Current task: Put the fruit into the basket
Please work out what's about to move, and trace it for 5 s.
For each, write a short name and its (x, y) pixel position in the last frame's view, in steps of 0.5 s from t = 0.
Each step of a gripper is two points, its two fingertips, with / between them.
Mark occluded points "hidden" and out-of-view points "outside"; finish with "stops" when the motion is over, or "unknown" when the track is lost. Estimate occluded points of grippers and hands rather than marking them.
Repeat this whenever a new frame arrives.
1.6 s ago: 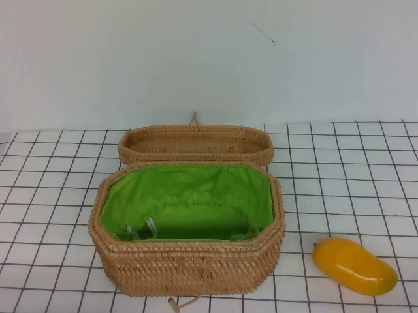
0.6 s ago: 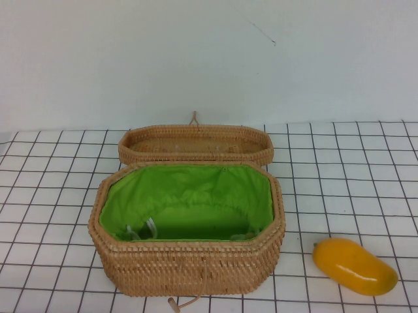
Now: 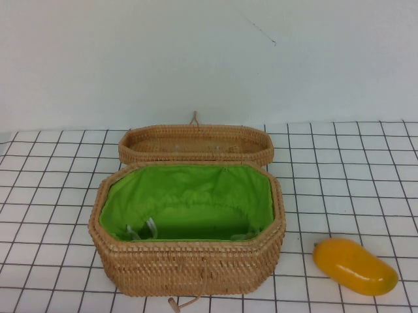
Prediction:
yellow mango: (355, 266) (355, 266) (355, 266) (355, 266) (355, 266) (355, 266) (355, 266) (353, 259) (334, 217) (315, 175) (280, 150)
robot's right gripper: outside outside outside outside (369, 221)/(369, 221) (377, 205)/(377, 204) (341, 261)/(366, 226) (337, 277)/(356, 241) (343, 287)/(357, 262) (357, 230)/(374, 203) (251, 166)/(267, 136)

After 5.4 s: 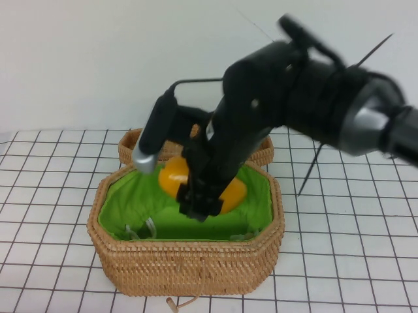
yellow mango: (202, 185) (204, 226) (193, 224) (197, 222) stops
robot's right gripper: (189, 207)/(199, 175) (189, 223)/(207, 185) (215, 167)/(215, 165) (300, 83)/(301, 82) (415, 207)/(416, 206) outside outside outside outside stops

